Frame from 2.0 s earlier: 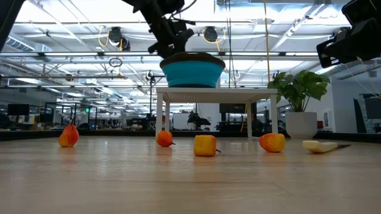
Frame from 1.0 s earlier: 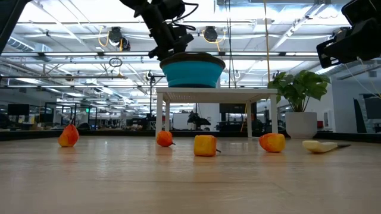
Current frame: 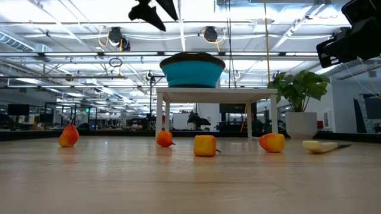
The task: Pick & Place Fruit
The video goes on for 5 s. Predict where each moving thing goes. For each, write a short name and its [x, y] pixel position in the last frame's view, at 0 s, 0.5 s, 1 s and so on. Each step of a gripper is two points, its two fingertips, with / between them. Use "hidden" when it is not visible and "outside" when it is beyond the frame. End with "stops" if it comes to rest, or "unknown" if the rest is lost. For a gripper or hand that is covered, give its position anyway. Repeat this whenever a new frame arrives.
red-orange pear: [68, 136] [68, 136] [68, 136] [68, 136] [68, 136] [68, 136] [68, 136] [65, 136] [62, 136] [63, 131] [135, 71]
robot's left gripper: [167, 31]/[177, 21] [151, 17]/[158, 10] [120, 15]/[122, 13] [78, 54]/[81, 53] [58, 88]/[74, 88] [41, 120]/[76, 123] [46, 140]/[79, 141] [48, 143]/[75, 145] [51, 144]/[70, 145] [56, 143]/[68, 144] [141, 84]/[148, 76]

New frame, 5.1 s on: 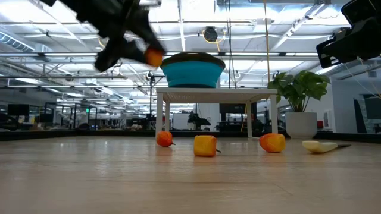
red-orange pear: [153, 56] hidden hidden hidden hidden [176, 21] [174, 32] [171, 50] hidden hidden hidden
robot's left gripper: [159, 66]/[165, 55] outside outside outside outside [186, 21]/[190, 13] [177, 41]/[182, 36] [172, 55]/[178, 51] [174, 59]/[179, 56] [176, 62]/[182, 59] [177, 65]/[183, 62]
robot's right gripper: [325, 57]/[325, 57] [325, 57]/[325, 57] [325, 57]/[325, 57] [325, 57]/[325, 57] [325, 57]/[325, 57] [324, 57]/[324, 57] [317, 60]/[317, 60] [318, 65]/[318, 65] stops

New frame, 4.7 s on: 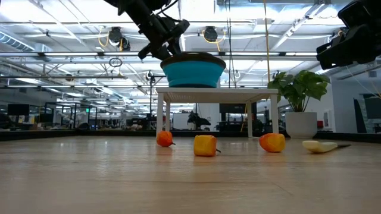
robot's left gripper: [178, 65]/[184, 63] [175, 65]/[184, 61] [177, 42]/[186, 36] [180, 21]/[188, 13] outside outside outside [202, 3]/[203, 2] [182, 37]/[182, 36] [179, 52]/[177, 47] [178, 72]/[166, 76]

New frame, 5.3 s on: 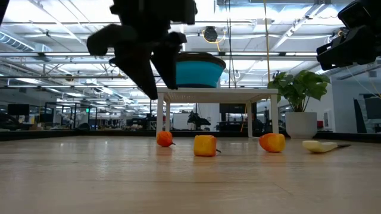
red-orange pear: [165, 139] [165, 139] [165, 139] [164, 139] [165, 138] [188, 92] [226, 17] hidden hidden hidden hidden
robot's left gripper: [174, 90]/[156, 98] [180, 110]/[157, 118] [178, 125]/[152, 133] [177, 139]/[152, 147] [171, 142]/[159, 146] [185, 106]/[180, 109] [228, 22]/[232, 14] outside outside outside [230, 4]/outside

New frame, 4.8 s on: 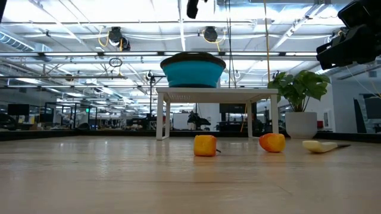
robot's left gripper: outside [211, 24]/[215, 20] [178, 58]/[182, 57] [174, 64]/[178, 62] [173, 66]/[177, 65] [169, 62]/[178, 59] [165, 34]/[172, 28] [173, 20]/[173, 19] [162, 10]/[162, 10] [122, 7]/[122, 6] [98, 14]/[98, 13]
robot's right gripper: [318, 64]/[318, 64] [318, 64]/[318, 64] [318, 64]/[318, 64] [318, 64]/[318, 64] [318, 64]/[318, 64] [312, 46]/[312, 46] [312, 11]/[312, 11] [322, 1]/[322, 1] [300, 15]/[300, 15] [254, 16]/[254, 16] [239, 49]/[239, 49]

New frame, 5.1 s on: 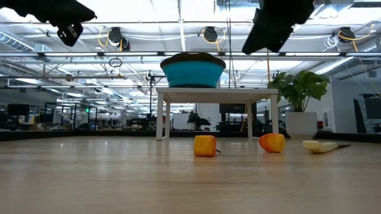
robot's left gripper: [95, 15]/[95, 14] [81, 11]/[81, 11] [75, 25]/[74, 24] [70, 29]/[70, 28] [77, 33]/[76, 33] [77, 33]/[77, 33] [77, 35]/[77, 34] [77, 36]/[76, 35] stops
robot's right gripper: [240, 55]/[240, 55] [245, 64]/[245, 64] [248, 66]/[248, 66] [258, 73]/[260, 81] [261, 74]/[262, 88] [254, 72]/[258, 88] [236, 53]/[243, 80] [254, 80]/[260, 97] [261, 138]/[266, 140] [266, 150]/[271, 149] [267, 161]/[271, 157]

